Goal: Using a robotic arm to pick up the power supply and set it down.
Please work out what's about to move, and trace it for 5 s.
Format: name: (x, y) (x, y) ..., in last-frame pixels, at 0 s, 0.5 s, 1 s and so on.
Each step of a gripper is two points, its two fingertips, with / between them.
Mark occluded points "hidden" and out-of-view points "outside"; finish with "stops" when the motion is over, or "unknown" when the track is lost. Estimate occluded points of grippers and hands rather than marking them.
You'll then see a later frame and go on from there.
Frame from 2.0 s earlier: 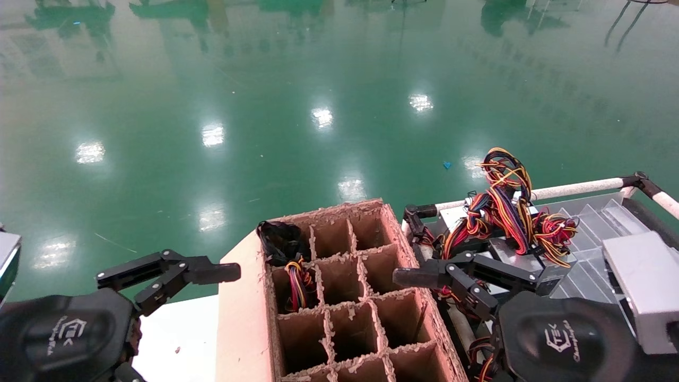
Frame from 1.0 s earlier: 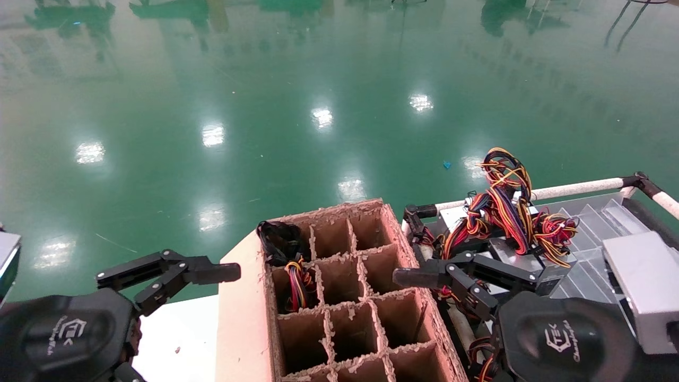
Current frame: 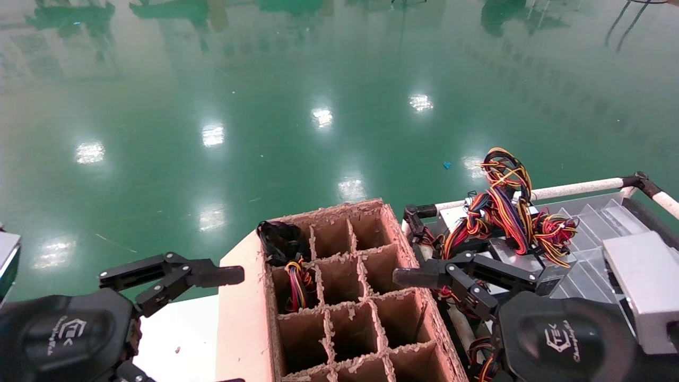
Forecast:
grey power supply with coloured cables: (300, 297) (300, 297) (300, 297) (300, 297) (300, 297) (300, 297) (301, 296) (305, 286) (316, 247) (328, 207) (449, 170)
robot's left gripper: outside/(241, 271) (250, 363)/(250, 282) (259, 335)/(258, 303) (260, 322)/(260, 314) (260, 321)/(260, 315) (259, 329)/(259, 307) (253, 355)/(253, 288) (242, 380)/(243, 273) outside/(239, 269) stops
robot's right gripper: outside/(401, 302) (388, 358)/(396, 282) (345, 307)/(361, 260) (300, 293)/(318, 252) (285, 290)/(302, 253) (285, 290)/(298, 262) (288, 282)/(294, 270) (291, 266)/(293, 262) (295, 215)/(297, 212) (334, 120)/(336, 116) (478, 49)/(480, 46)

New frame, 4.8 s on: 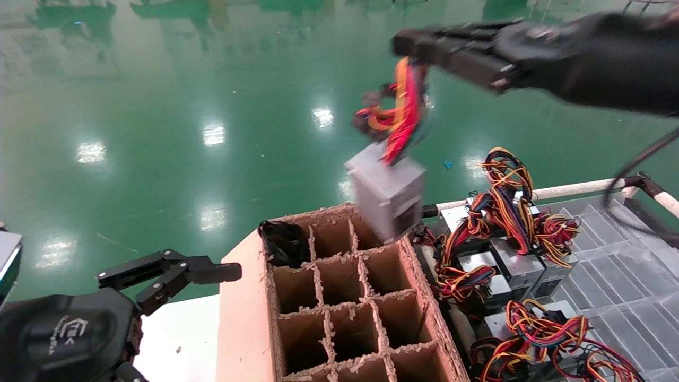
grey power supply with coloured cables: (388, 169) (541, 173) (658, 202) (649, 244) (626, 277) (616, 298) (621, 312) (629, 326) (632, 334) (629, 332) (626, 331)
robot's right gripper: (407, 69)/(410, 66) (604, 35)/(607, 31) outside outside outside (672, 228)/(675, 226) outside outside outside outside outside

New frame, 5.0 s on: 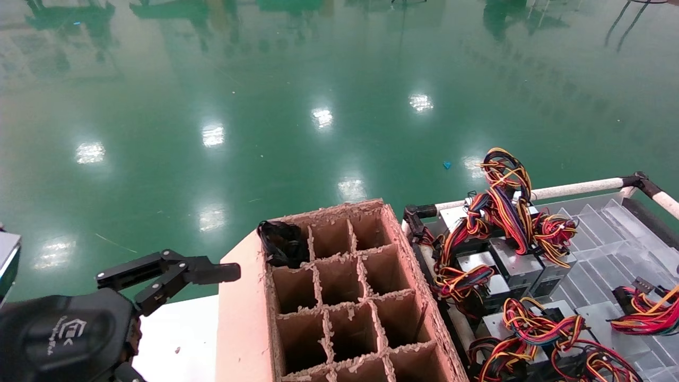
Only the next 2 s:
robot's right gripper: outside (677, 263)/outside (639, 258)/(656, 247) (558, 266)/(572, 241) (510, 282)/(519, 244)

